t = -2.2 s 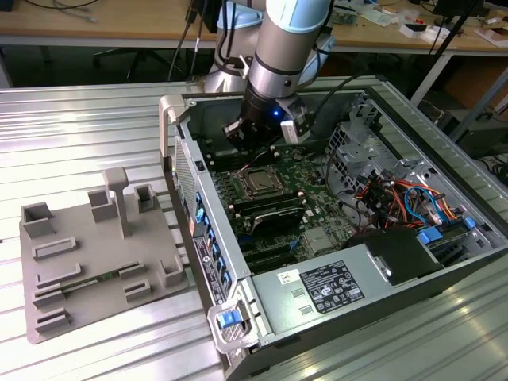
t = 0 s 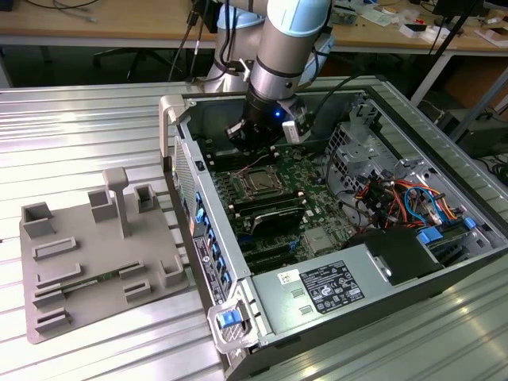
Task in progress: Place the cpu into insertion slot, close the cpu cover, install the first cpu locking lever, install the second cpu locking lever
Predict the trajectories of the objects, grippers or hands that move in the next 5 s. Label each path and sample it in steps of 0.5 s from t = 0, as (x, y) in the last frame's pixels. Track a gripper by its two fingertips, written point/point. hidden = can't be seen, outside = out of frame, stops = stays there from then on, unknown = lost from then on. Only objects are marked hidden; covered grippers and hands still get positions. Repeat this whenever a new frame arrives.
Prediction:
gripper: (251, 157)/(250, 157) (253, 158)/(253, 158) (254, 159)/(254, 159) (256, 160)/(256, 160) (259, 160)/(258, 160) stops

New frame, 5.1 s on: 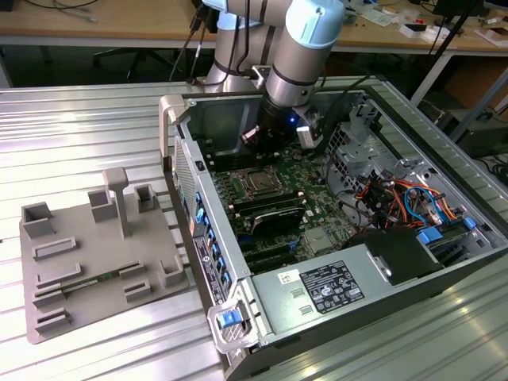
gripper: (262, 160)/(262, 160) (264, 163)/(264, 163) (266, 166)/(265, 166) (267, 168)/(266, 168) (267, 169)/(267, 169) (268, 170)/(268, 170) (269, 171)/(268, 171) stops

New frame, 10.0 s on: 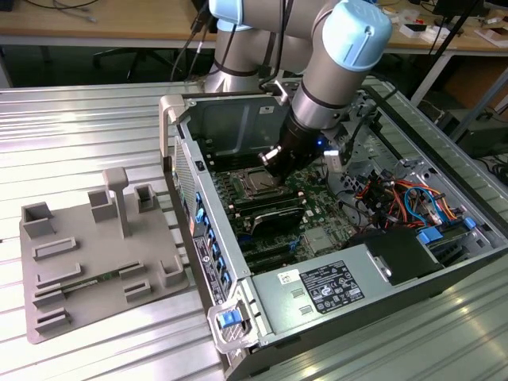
gripper: (281, 179)/(280, 179) (283, 180)/(283, 180) (286, 181)/(286, 181) (287, 182)/(286, 182) (287, 182)/(287, 182) (283, 184)/(283, 184) (283, 186)/(283, 186) (283, 187)/(283, 187) (281, 188)/(280, 188) (277, 190)/(277, 190) (271, 192)/(270, 192)

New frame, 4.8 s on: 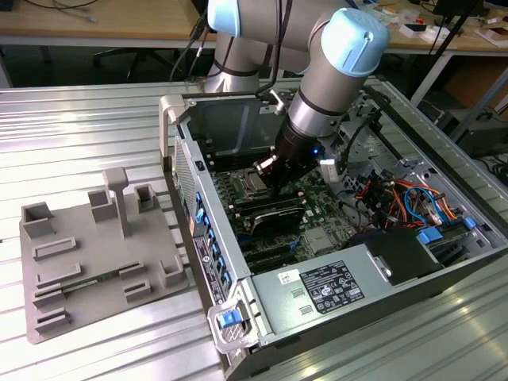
gripper: (273, 191)/(273, 191) (267, 194)/(266, 194) (254, 197)/(254, 197) (250, 197)/(250, 198) (249, 195)/(249, 196) (249, 196)/(248, 196) (248, 196)/(248, 196) (248, 197)/(248, 197) (249, 196)/(249, 196) (258, 191)/(258, 191) (266, 184)/(266, 184)

